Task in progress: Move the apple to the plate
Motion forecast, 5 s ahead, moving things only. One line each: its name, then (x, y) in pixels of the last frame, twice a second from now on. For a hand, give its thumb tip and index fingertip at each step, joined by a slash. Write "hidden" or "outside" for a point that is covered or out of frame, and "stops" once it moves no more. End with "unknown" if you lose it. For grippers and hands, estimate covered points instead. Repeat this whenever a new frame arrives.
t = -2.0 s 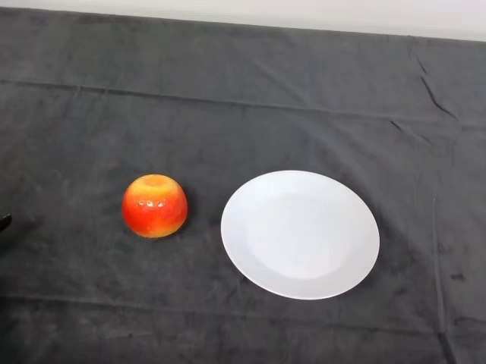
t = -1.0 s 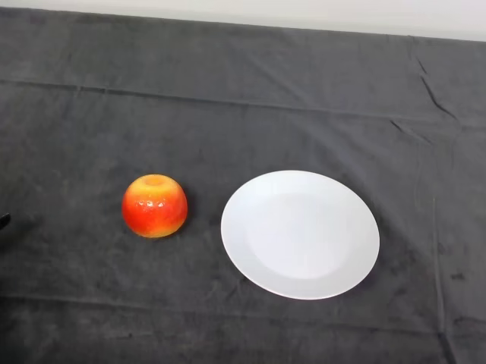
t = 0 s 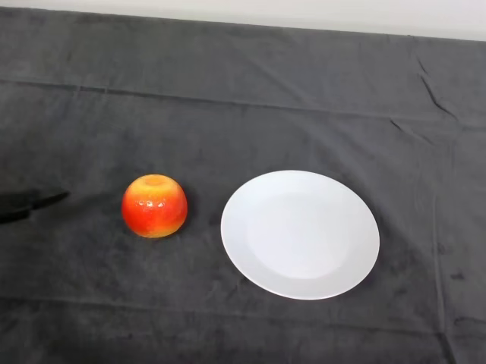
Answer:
red-yellow apple: (155, 206) (155, 206) (179, 205) (179, 206) (180, 206) (180, 206) (181, 209) (181, 188) (236, 161) (288, 195) (305, 225)
black robot hand: (67, 193)/(0, 80) (124, 212)/(0, 93) (159, 215)/(62, 77) (185, 233)/(114, 87) (206, 248)/(147, 102) (217, 268)/(172, 127) (215, 238)/(208, 167) (215, 221)/(212, 154) (263, 201)/(271, 126) (307, 240)/(333, 164) (320, 273)/(355, 201)

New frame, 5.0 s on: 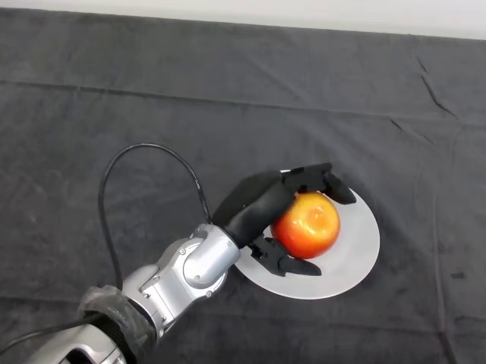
red-yellow apple: (305, 225) (302, 239) (304, 238) (303, 243) stops
black robot hand: (320, 273)/(355, 201) (315, 286)/(351, 218) (315, 284)/(350, 165) (275, 265)/(301, 117) (224, 206)/(197, 43) (159, 149)/(73, 0) (85, 110)/(0, 0) (15, 106)/(0, 0) outside outside outside

